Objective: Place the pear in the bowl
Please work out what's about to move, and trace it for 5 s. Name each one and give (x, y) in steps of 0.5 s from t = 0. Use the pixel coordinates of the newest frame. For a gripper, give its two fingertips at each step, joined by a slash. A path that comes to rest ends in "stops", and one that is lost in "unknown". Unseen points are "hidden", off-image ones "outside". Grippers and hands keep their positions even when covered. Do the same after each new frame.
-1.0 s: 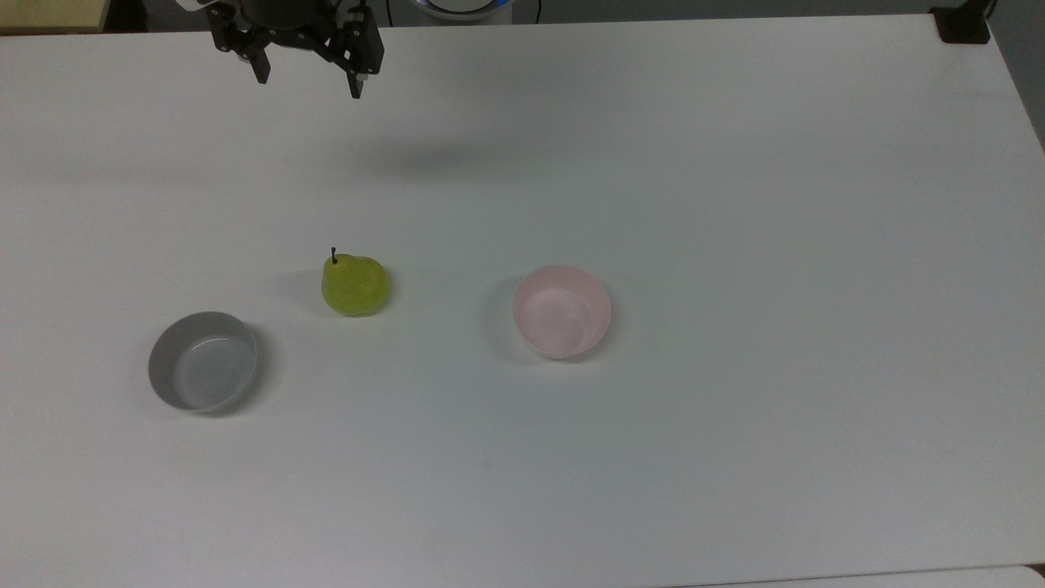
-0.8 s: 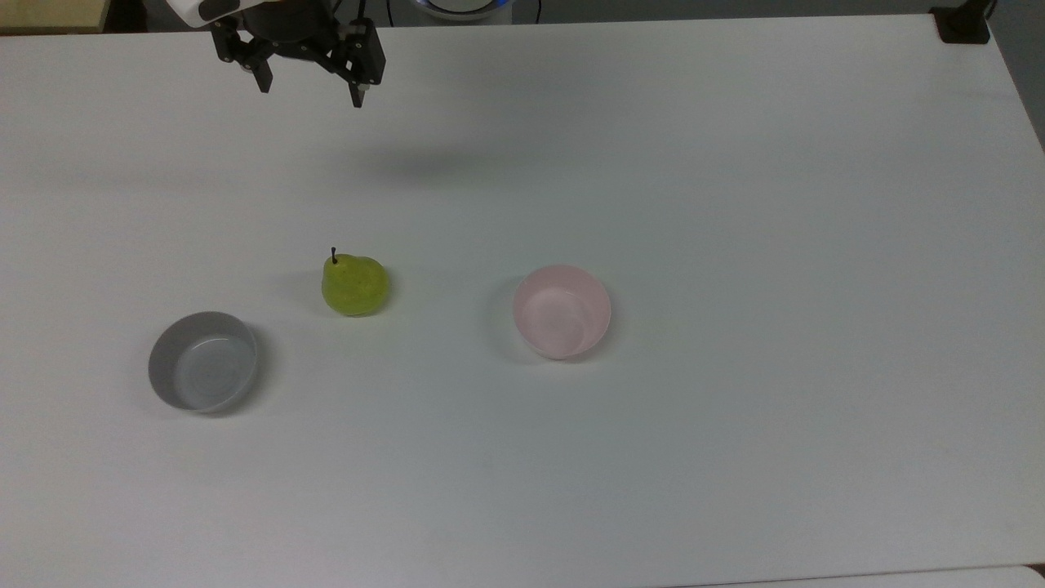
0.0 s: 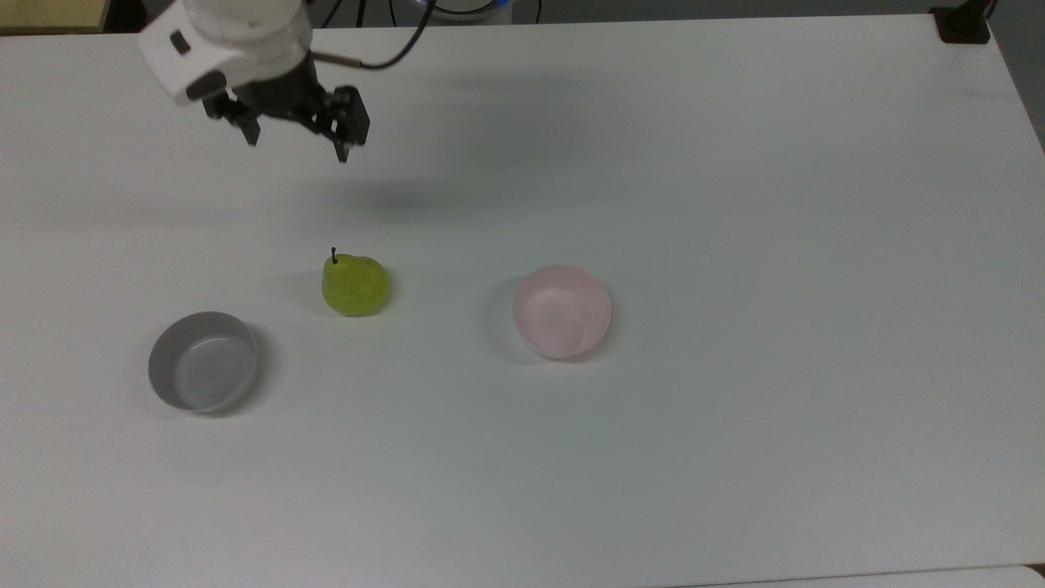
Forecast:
green pear: (354, 284) (354, 284) (351, 284) (347, 281) (328, 262) (378, 243) (518, 269) (558, 294) (561, 304) stops
gripper: (258, 133)/(341, 152) (289, 243)/(365, 258) (309, 268)/(382, 280) (316, 274)/(379, 283) (293, 258)/(361, 270) (322, 242)/(395, 253) (504, 280)/(573, 290) (529, 302)/(593, 310) (529, 306)/(603, 314) (510, 269)/(592, 279) (365, 171)/(452, 178)

